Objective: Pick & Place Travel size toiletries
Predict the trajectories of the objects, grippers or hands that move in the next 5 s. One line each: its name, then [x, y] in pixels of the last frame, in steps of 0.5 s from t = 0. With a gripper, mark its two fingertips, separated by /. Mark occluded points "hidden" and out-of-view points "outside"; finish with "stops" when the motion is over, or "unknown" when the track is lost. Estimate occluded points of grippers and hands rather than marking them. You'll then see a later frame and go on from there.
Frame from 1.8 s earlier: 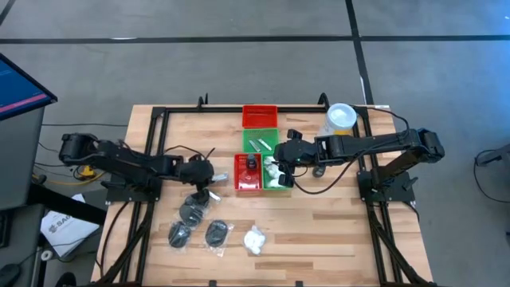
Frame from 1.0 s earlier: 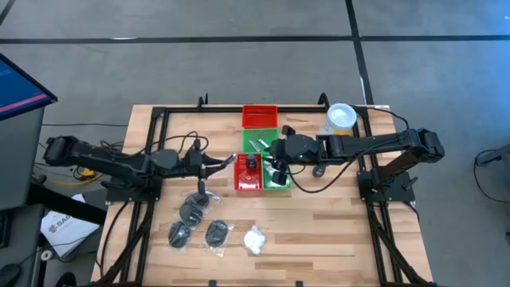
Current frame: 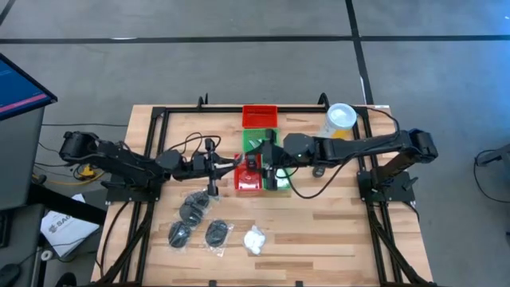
small silver toiletry in clear wrapper: [238, 161] [238, 162] [238, 161] [238, 161] [241, 157] [252, 146] [259, 143] [263, 143] [263, 143] [260, 142] [258, 143]
robot's left gripper: [238, 163]/[238, 165] [238, 164]/[238, 167] [238, 163]/[238, 166] [238, 160]/[239, 164] [237, 156]/[238, 160] [236, 154]/[238, 158] [237, 166]/[238, 170] [237, 170]/[238, 173] [237, 170]/[237, 174] [235, 173]/[236, 177] [229, 188]/[229, 192]
robot's right gripper: [245, 167]/[246, 154] [236, 166]/[237, 151] [236, 163]/[236, 160] [236, 163]/[236, 160] [240, 160]/[240, 157] [251, 149]/[251, 147] [263, 136]/[264, 134] [269, 139]/[269, 138] [267, 140]/[268, 137] [265, 142]/[267, 135] [259, 143]/[262, 133]

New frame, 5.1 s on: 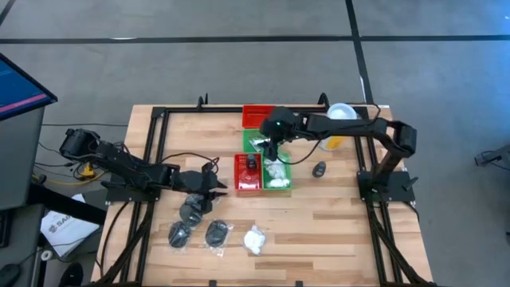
black round pad in clear wrapper: [191, 214] [191, 214] [191, 214] [191, 214] [192, 215] [193, 218] [194, 223] [195, 224] stops
robot's left gripper: [227, 188]/[227, 194] [212, 198]/[213, 207] [194, 198]/[197, 204] [192, 194]/[195, 200] [186, 198]/[188, 204] [183, 205]/[185, 211] [183, 211]/[183, 211] [185, 210]/[185, 210] [181, 207]/[183, 211] [182, 208]/[184, 213] [183, 212]/[186, 216]
robot's right gripper: [258, 144]/[261, 134] [257, 151]/[259, 140] [257, 152]/[259, 141] stops

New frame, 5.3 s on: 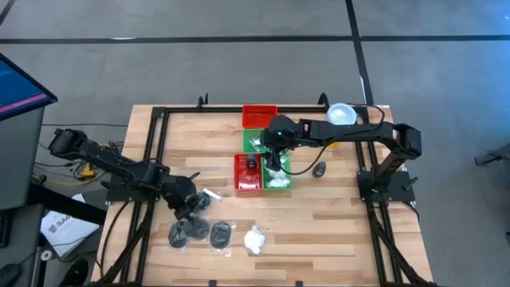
black round pad in clear wrapper: [198, 228] [202, 232] [218, 213] [226, 201] [233, 197] [242, 192] [241, 190] [238, 189] [237, 187] [239, 175] [244, 151]
robot's left gripper: [187, 217]/[188, 219] [193, 221]/[193, 221] [208, 213]/[208, 213] [218, 201]/[218, 201] [225, 196]/[225, 196] [238, 193]/[238, 193] [241, 186]/[241, 186] [241, 187]/[241, 187] [241, 184]/[241, 184] [234, 170]/[234, 174] [234, 173]/[233, 176]
robot's right gripper: [259, 155]/[261, 144] [259, 155]/[261, 144] [260, 158]/[261, 147] [254, 172]/[253, 160] [246, 180]/[244, 167] [246, 191]/[243, 178] [245, 192]/[242, 181] [244, 185]/[243, 182] [246, 184]/[246, 184] [248, 174]/[248, 174] [251, 147]/[251, 147]

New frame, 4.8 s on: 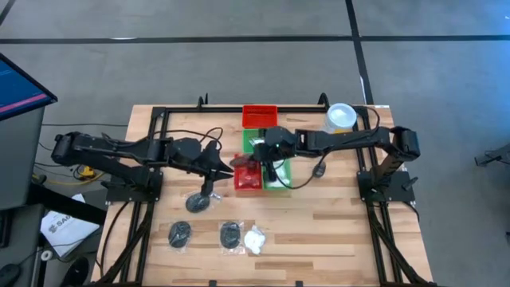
black round pad in clear wrapper: [241, 161] [250, 135] [259, 114] [262, 112] [260, 112] [258, 117] stops
robot's left gripper: [234, 172]/[233, 176] [233, 175]/[233, 178] [234, 176]/[233, 180] [234, 175]/[234, 179] [235, 175]/[235, 178] [235, 175]/[235, 178] [234, 175]/[234, 179] [219, 187]/[219, 190] [210, 190]/[210, 196] [207, 186]/[207, 195] [205, 187]/[205, 195]
robot's right gripper: [249, 160]/[249, 160] [255, 131]/[255, 131] [266, 111]/[266, 111] [268, 111]/[268, 111] [265, 112]/[265, 112] [264, 114]/[266, 110] [261, 117]/[265, 110] [257, 120]/[261, 112] [255, 142]/[256, 133] [253, 156]/[253, 147] [253, 158]/[253, 148]

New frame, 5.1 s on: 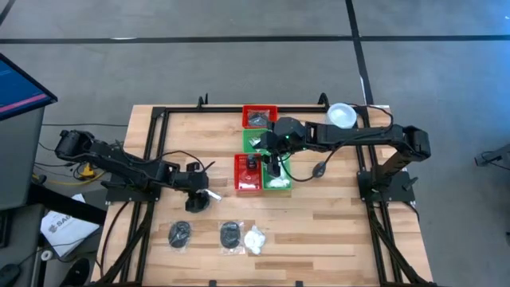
small silver toiletry in clear wrapper: [212, 195] [212, 195] [215, 194] [217, 192] [219, 190] [221, 187] [222, 185] [224, 183] stops
black round pad in clear wrapper: [198, 202] [198, 202] [199, 202] [201, 201] [207, 199] [212, 197] [217, 194] [220, 191] [223, 189] stops
robot's left gripper: [206, 186]/[206, 194] [207, 187]/[207, 194] [210, 189]/[210, 195] [211, 191]/[211, 193] [213, 189]/[213, 192] [216, 188]/[216, 190] [218, 186]/[218, 188] [220, 183]/[220, 186] stops
robot's right gripper: [253, 158]/[253, 148] [253, 158]/[253, 149] [254, 158]/[254, 150] [255, 159]/[255, 151] [255, 164]/[254, 155] [251, 174]/[250, 165] [241, 185]/[239, 175] [237, 185]/[235, 173] [236, 185]/[234, 172] [230, 186]/[229, 172] [225, 184]/[224, 170]

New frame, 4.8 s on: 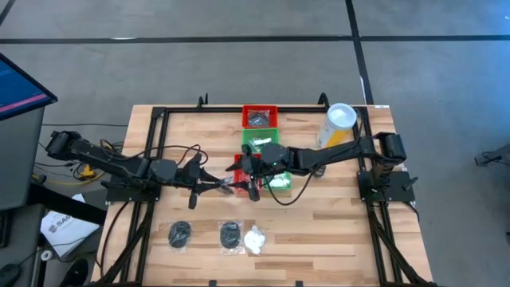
small silver toiletry in clear wrapper: [226, 181] [226, 181] [226, 180] [227, 181] [233, 177] [243, 160] [253, 145] [258, 141] stops
black round pad in clear wrapper: [224, 188] [224, 188] [225, 188] [234, 206] stops
robot's right gripper: [227, 184]/[226, 171] [224, 182]/[223, 172] [224, 181]/[224, 179] [225, 182]/[225, 180] [237, 174]/[237, 172] [244, 157]/[244, 155] [252, 141]/[252, 139] [260, 134]/[261, 133] [261, 133]/[262, 131] stops

